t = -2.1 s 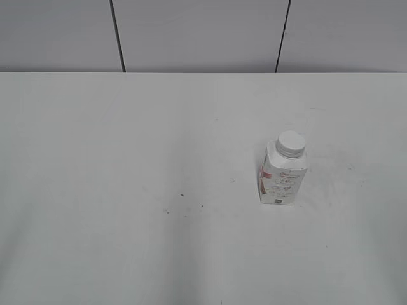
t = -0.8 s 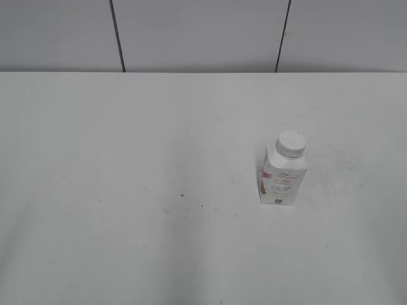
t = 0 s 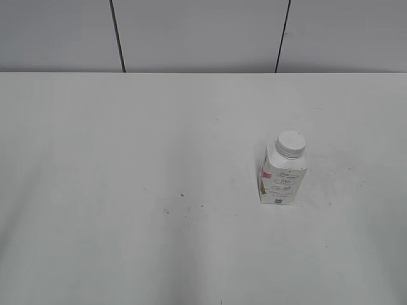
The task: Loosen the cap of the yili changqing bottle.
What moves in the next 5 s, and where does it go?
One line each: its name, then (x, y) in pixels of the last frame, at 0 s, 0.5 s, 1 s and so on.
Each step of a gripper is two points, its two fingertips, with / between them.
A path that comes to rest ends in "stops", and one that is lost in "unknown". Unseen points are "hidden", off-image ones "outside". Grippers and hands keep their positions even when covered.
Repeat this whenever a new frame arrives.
robot's left gripper: outside outside outside outside (72, 107)/(96, 121) (149, 134)/(157, 156) (202, 134)/(206, 162) (250, 151)/(254, 180) (271, 152)/(276, 180) (284, 149)/(289, 176) (286, 153)/(290, 175)

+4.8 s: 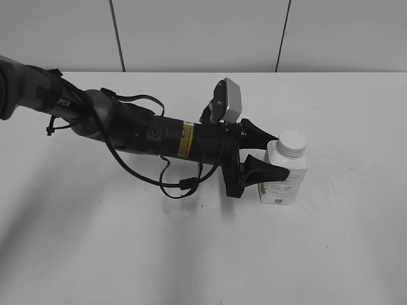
robot's right gripper: outside outside outside (394, 122)/outside (324, 104)/(360, 101) (285, 129)/(322, 129) (276, 146)/(311, 146) (280, 150)/(308, 150) (283, 151)/(309, 149) (293, 154)/(300, 138) (298, 153)/(291, 134)

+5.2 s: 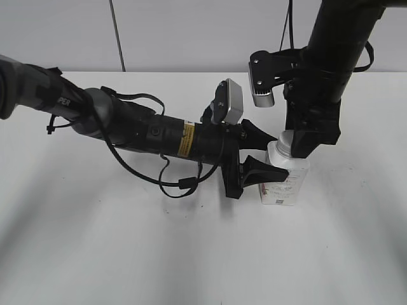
white bottle cap: (293, 143) (302, 119) (310, 111) (328, 106) (370, 104) (382, 125) (358, 155) (346, 167) stops
robot's left gripper: (286, 155)/(289, 176) (286, 155)/(289, 177) (286, 155)/(289, 177) (286, 155)/(289, 177) (286, 155)/(289, 177) (286, 155)/(289, 177) (286, 155)/(289, 177) (286, 155)/(289, 177) (280, 150)/(283, 179) (233, 132)/(233, 157) (181, 41)/(193, 67)
robot's right gripper: (299, 154)/(292, 135) (310, 134)/(302, 113) (303, 121)/(319, 108) (303, 114)/(331, 112) (363, 104)/(391, 103) (367, 133)/(393, 132) (342, 162)/(365, 161) (330, 172)/(360, 170) (329, 155)/(362, 153) (339, 122)/(375, 120) (343, 94)/(379, 93)

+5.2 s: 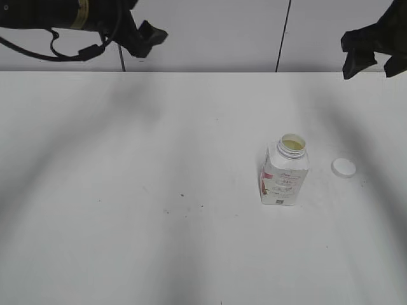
robot's left gripper: (145, 4)/(165, 30) (43, 8)/(75, 24) (24, 100)/(55, 111) (3, 91)/(38, 98) outside/(8, 132) outside outside outside stops
robot's right gripper: (349, 76)/(385, 74) (364, 54)/(403, 50) (384, 70)/outside (385, 60)/outside outside outside outside outside outside outside outside

